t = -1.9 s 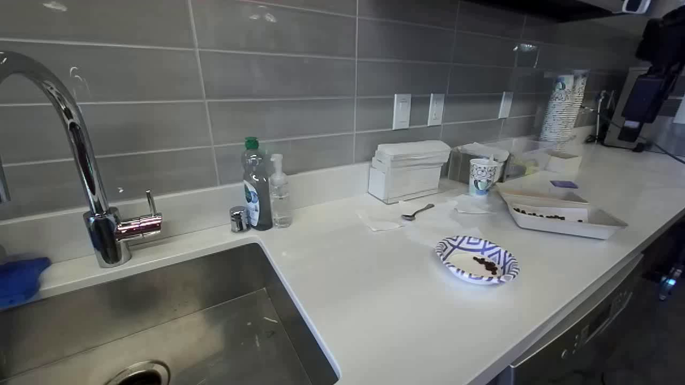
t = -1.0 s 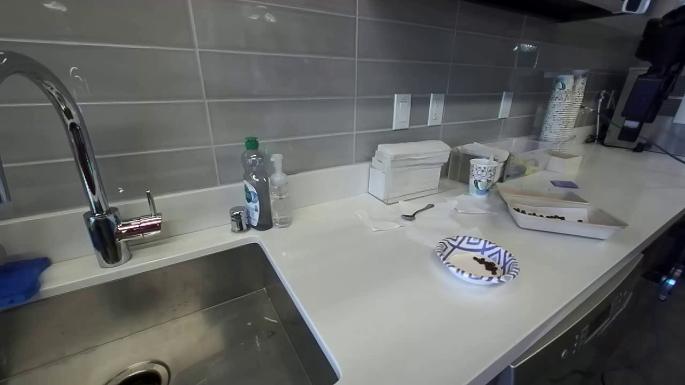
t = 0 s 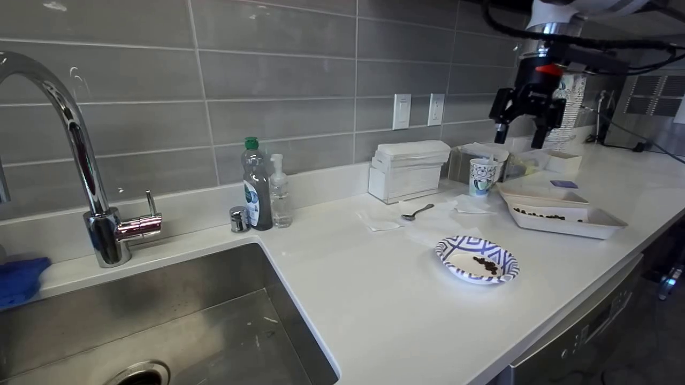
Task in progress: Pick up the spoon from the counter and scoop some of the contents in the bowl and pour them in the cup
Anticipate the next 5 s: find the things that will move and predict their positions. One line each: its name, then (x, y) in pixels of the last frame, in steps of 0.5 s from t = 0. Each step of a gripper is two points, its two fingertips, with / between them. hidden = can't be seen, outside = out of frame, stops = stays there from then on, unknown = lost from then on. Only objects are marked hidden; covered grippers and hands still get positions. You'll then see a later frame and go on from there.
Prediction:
gripper: (535, 149)/(501, 145) (476, 175)/(440, 164) (444, 195)/(413, 181) (439, 200)/(409, 186) (444, 204)/(414, 190) (443, 208)/(417, 195) (428, 209)/(412, 200) (422, 214)/(410, 207) (416, 210)/(414, 209) stops

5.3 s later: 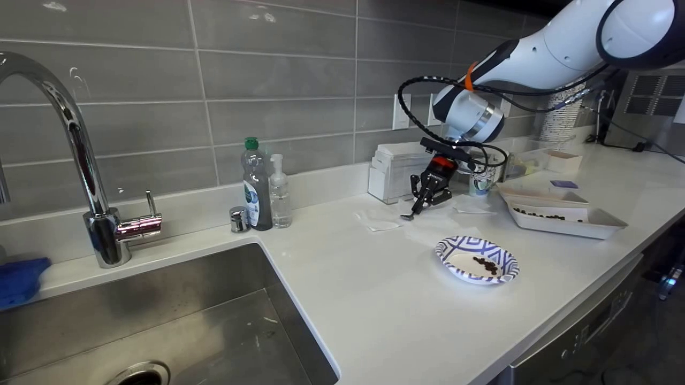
metal spoon: (416, 212) (421, 204) (446, 198) (491, 191) (534, 184) (555, 186) (569, 191) (592, 198) (598, 202) stops
gripper: (417, 214)/(415, 213) (418, 207)/(416, 206) (440, 201)/(438, 200) (488, 196)/(486, 195) (532, 182)/(529, 181) (554, 190)/(552, 189) (565, 193)/(563, 192) (591, 202)/(589, 201) (598, 205)/(597, 204) stops

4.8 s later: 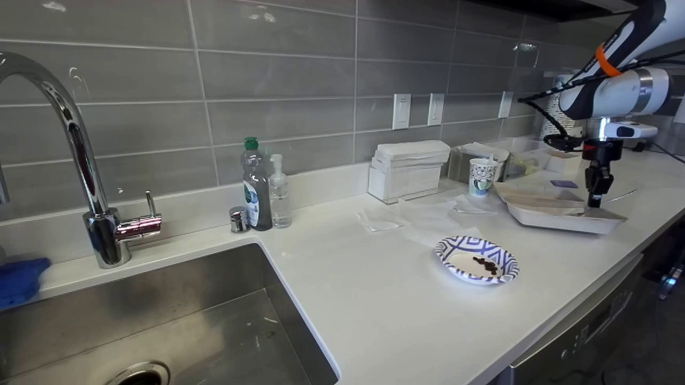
metal spoon: (596, 205) (598, 203) (597, 202) (592, 202) (584, 202) (576, 201) (568, 200) (560, 200) (549, 199) (540, 198) (531, 197)
white takeout box: (558, 207) (558, 210) (558, 210) (556, 210) (554, 209) (553, 209) (552, 209) (552, 209) (551, 208) (548, 207) (543, 206)
dark beans: hidden (541, 215) (541, 215) (539, 214) (536, 214) (532, 213) (528, 213) (524, 212) (522, 210) (517, 209) (509, 207)
gripper: (594, 207)/(593, 207) (597, 207)/(596, 206) (599, 204)/(598, 203) (591, 206)/(590, 205) (582, 204)/(581, 203) (575, 204)/(574, 203) (566, 203)/(565, 202) (560, 203)/(559, 202) (549, 202)/(548, 201) (539, 201)/(538, 200) (527, 199)/(525, 198)

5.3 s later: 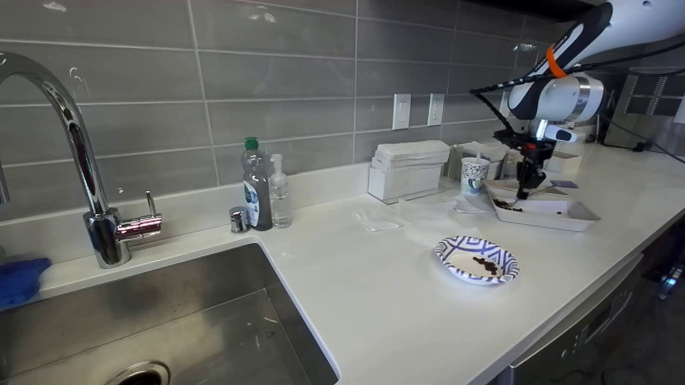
metal spoon: (526, 197) (526, 198) (527, 197) (529, 188) (530, 175) (532, 162) (526, 154) (519, 147) (511, 142) (502, 146) (496, 147)
dark beans: (503, 205) (502, 204) (503, 202) (505, 192) (507, 179) (509, 166) (504, 158) (497, 151) (490, 147) (482, 150) (476, 152)
gripper: (522, 199)/(521, 198) (522, 201)/(521, 200) (523, 201)/(522, 200) (527, 193)/(526, 191) (530, 182)/(529, 181) (528, 165)/(527, 164) (522, 147)/(521, 146) (516, 147)/(515, 146) (509, 144)/(508, 143) (500, 149)/(499, 148) (494, 148)/(493, 147)

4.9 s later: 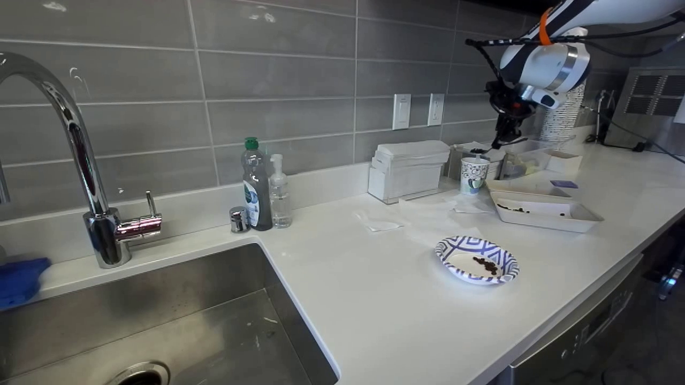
metal spoon: (497, 147) (493, 149) (492, 148) (492, 147) (491, 145) (490, 142) (492, 137) (490, 136) (487, 136) (487, 132) (492, 130)
gripper: (496, 148)/(495, 147) (491, 150)/(490, 149) (491, 153)/(490, 151) (491, 150)/(491, 149) (493, 146)/(491, 144) (491, 142)/(490, 140) (494, 138)/(493, 136) (492, 135)/(490, 133) (490, 136)/(489, 134) (487, 131)/(486, 129) (493, 130)/(492, 129)

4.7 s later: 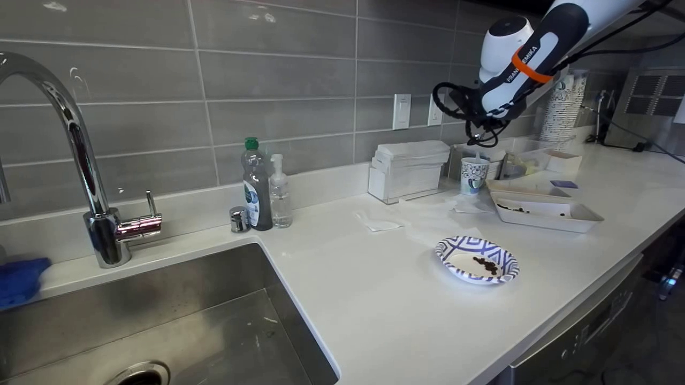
metal spoon: (487, 130) (494, 130) (488, 127) (479, 129) (464, 142) (446, 157) (442, 179) (428, 191) (423, 200) (420, 207) (418, 210)
gripper: (488, 130)/(487, 128) (497, 130)/(495, 128) (497, 125)/(496, 123) (480, 130)/(478, 128) (463, 140)/(462, 138) (445, 157)/(443, 155) (441, 179)/(439, 178) (426, 191)/(424, 189) (421, 202)/(419, 201) (421, 209)/(418, 207) (429, 208)/(413, 197)

